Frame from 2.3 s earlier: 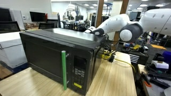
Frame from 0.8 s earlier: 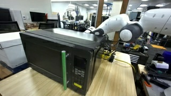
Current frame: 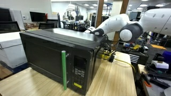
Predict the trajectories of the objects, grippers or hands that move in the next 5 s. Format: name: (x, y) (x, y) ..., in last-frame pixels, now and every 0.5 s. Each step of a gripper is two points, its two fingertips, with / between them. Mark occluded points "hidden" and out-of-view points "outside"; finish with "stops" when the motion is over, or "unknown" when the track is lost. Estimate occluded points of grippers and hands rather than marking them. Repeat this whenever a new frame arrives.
gripper: (112, 50)/(111, 51) (111, 50)/(110, 52) (111, 49)/(109, 52) (104, 48)/(101, 51) (99, 45)/(96, 47) (100, 36)/(97, 37) (109, 25)/(105, 23) (114, 23)/(110, 19) (116, 27)/(112, 22) (120, 24)/(115, 20) (129, 20)/(126, 17)

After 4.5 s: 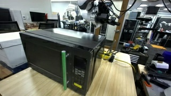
gripper: (120, 24)/(116, 20) (130, 20)/(127, 17) (135, 28)/(133, 29) (140, 36)/(140, 40) (128, 37)/(126, 41) (112, 33)/(108, 35) (110, 36)/(106, 36) (110, 36)/(105, 36) (111, 37)/(105, 37) (114, 39)/(106, 39) (115, 39)/(107, 39)

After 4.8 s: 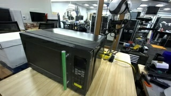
gripper: (115, 39)/(107, 39) (116, 38)/(108, 39) (117, 41)/(108, 42) (119, 44)/(110, 45) (117, 42)/(108, 43) (117, 42)/(109, 43) (120, 43)/(111, 44) (119, 42)/(110, 42) (118, 44)/(109, 44) (116, 46)/(108, 45) (115, 46)/(107, 45)

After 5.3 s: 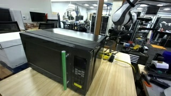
gripper: (115, 47)/(107, 45) (115, 47)/(107, 46) (115, 48)/(107, 46) (115, 47)/(107, 45) (116, 46)/(107, 45) (118, 45)/(110, 44) (120, 45)/(111, 43) (118, 45)/(110, 42) (115, 47)/(106, 44) (116, 47)/(108, 45) (116, 47)/(108, 46)

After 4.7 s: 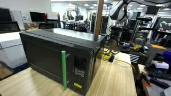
gripper: (117, 47)/(108, 45) (116, 47)/(108, 46) (117, 47)/(108, 46) (117, 46)/(108, 46) (117, 46)/(108, 46) (116, 46)/(108, 46) (115, 46)/(107, 45) (114, 47)/(106, 46) (117, 47)/(108, 46) (113, 48)/(105, 46) (114, 49)/(106, 46)

